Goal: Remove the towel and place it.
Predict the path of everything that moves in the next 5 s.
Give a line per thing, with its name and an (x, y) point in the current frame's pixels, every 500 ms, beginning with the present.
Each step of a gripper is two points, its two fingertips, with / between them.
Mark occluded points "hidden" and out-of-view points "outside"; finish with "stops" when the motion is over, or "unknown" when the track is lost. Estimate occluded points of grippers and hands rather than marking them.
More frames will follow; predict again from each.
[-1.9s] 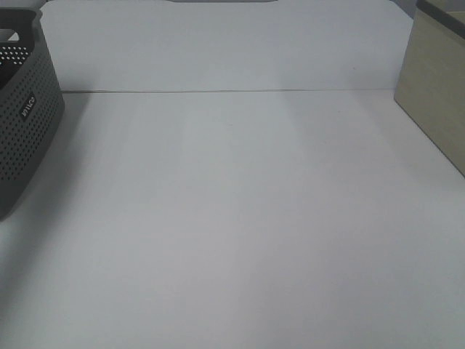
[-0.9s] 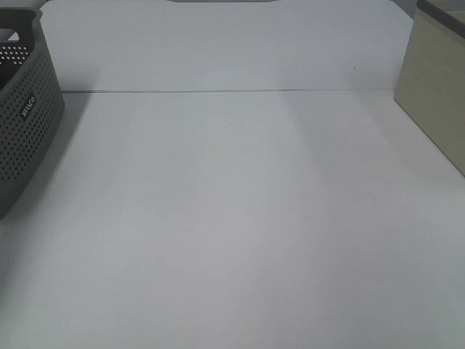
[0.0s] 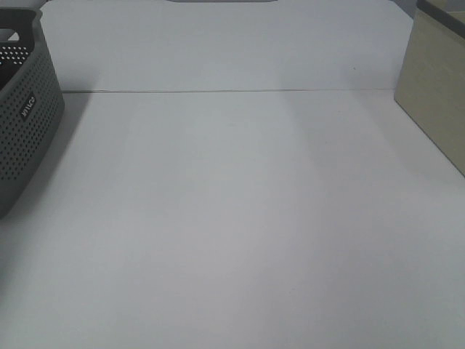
brown towel: hidden hidden hidden (3, 69) (3, 67) (43, 65) (100, 71) (113, 85) (117, 83) (128, 86) (135, 90)
right gripper: outside outside outside outside outside outside (318, 108)/(345, 61) (232, 98)/(242, 64) (194, 112)/(208, 80) (188, 136)/(205, 101) (189, 131)/(202, 108)

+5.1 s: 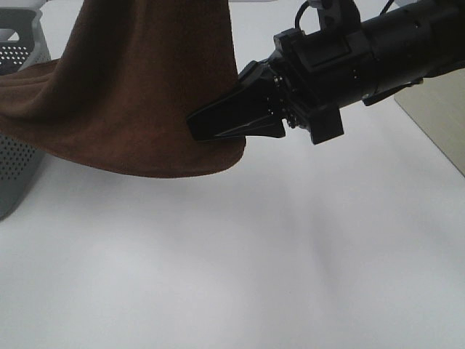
brown towel: (136, 92) (140, 87) (167, 58) (156, 46) (265, 76) (243, 68) (220, 64) (225, 59) (225, 52) (217, 53) (211, 55)
right gripper: (190, 128)/(201, 109) (196, 113)/(201, 106) (241, 57)/(246, 52) outside outside outside outside outside outside outside outside

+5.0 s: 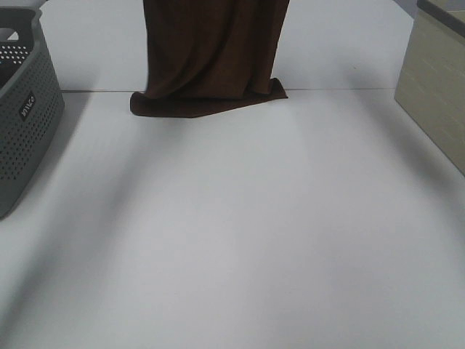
brown towel: (211, 55) (212, 55) (215, 56) (210, 67) (210, 100) (217, 152) (223, 204) (232, 233) (238, 250) stops

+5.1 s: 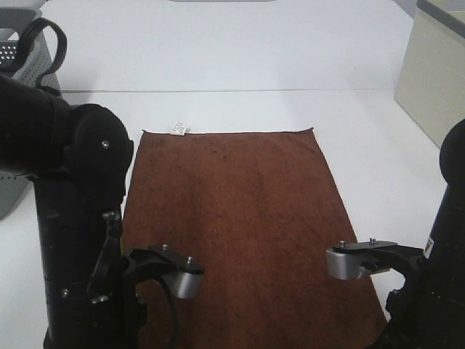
left gripper: outside outside outside (122, 237)/(179, 269) (83, 140)/(140, 140) (91, 138)/(140, 136) (102, 145)/(148, 143) (106, 151)/(151, 148) (125, 151)/(165, 147) (146, 150)/(176, 147) (154, 152)/(169, 150)
right gripper: outside outside outside (360, 188)/(420, 190) (333, 122)/(387, 127) (314, 128)/(361, 132) (312, 131)/(355, 138) (306, 131)/(348, 141) (297, 132)/(338, 140) (290, 135)/(326, 140) (296, 139)/(319, 142)

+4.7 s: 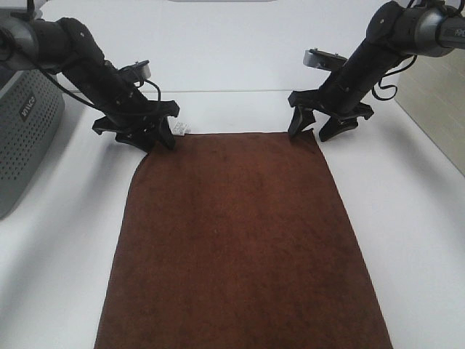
brown towel: (238, 251) (238, 251) (238, 251) (238, 251) (238, 248) (240, 236) (240, 224) (238, 217) (237, 216) (236, 217) (236, 221)
left gripper: (151, 151)/(171, 148) (156, 152)/(168, 151) (156, 152)/(169, 151) (157, 153)/(165, 152) (158, 146)/(163, 144) (159, 117)/(164, 114) (161, 88)/(166, 85) (161, 73)/(166, 68) (161, 73)/(166, 69) (161, 76)/(166, 72) (162, 82)/(168, 78)
right gripper: (291, 136)/(323, 140) (300, 141)/(316, 143) (301, 142)/(307, 143) (301, 143)/(306, 143) (302, 137)/(306, 137) (302, 105)/(306, 105) (300, 75)/(304, 75) (298, 61)/(301, 63) (297, 62)/(301, 65) (296, 65)/(300, 68) (294, 73)/(299, 77)

